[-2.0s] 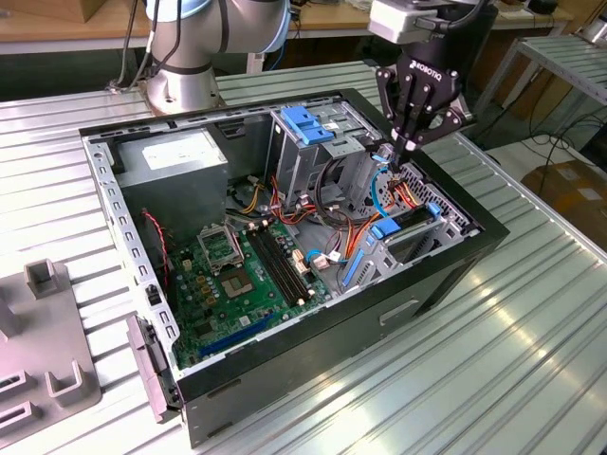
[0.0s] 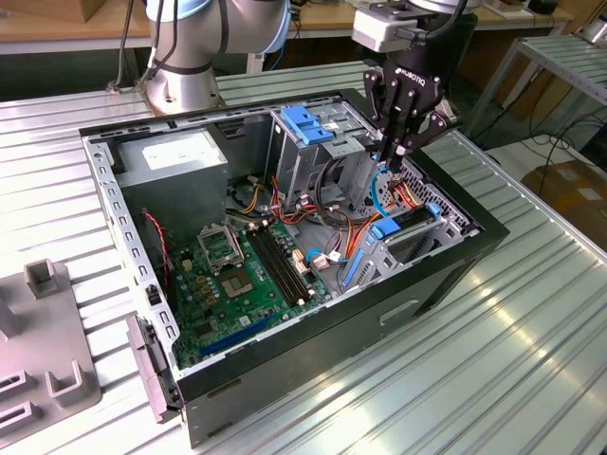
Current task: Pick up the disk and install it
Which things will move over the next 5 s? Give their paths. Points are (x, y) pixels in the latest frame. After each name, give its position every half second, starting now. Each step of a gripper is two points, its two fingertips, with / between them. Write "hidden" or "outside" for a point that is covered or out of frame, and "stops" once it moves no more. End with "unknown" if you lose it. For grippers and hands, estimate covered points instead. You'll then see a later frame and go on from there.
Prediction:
gripper: (386, 159)/(393, 165) (388, 161)/(396, 167) (385, 161)/(393, 167) (384, 163)/(391, 168) (389, 169)/(390, 170) (391, 173)/(394, 175) (390, 173)/(398, 178) (391, 177)/(399, 181) (395, 181)/(398, 183) (395, 182)/(399, 184) (400, 188)/(403, 190)

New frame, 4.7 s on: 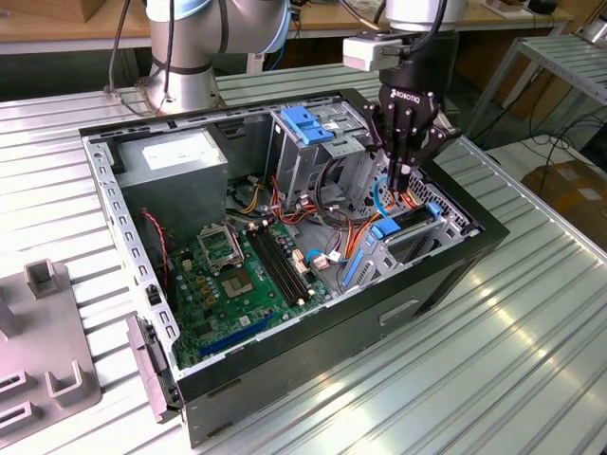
gripper: (397, 184)/(400, 186) (402, 191)/(405, 193) (403, 196)/(407, 199) (403, 199)/(406, 202) (404, 203)/(407, 206) (405, 206)/(408, 209) (404, 205)/(407, 208) (402, 204)/(405, 207) (404, 206)/(407, 209) stops

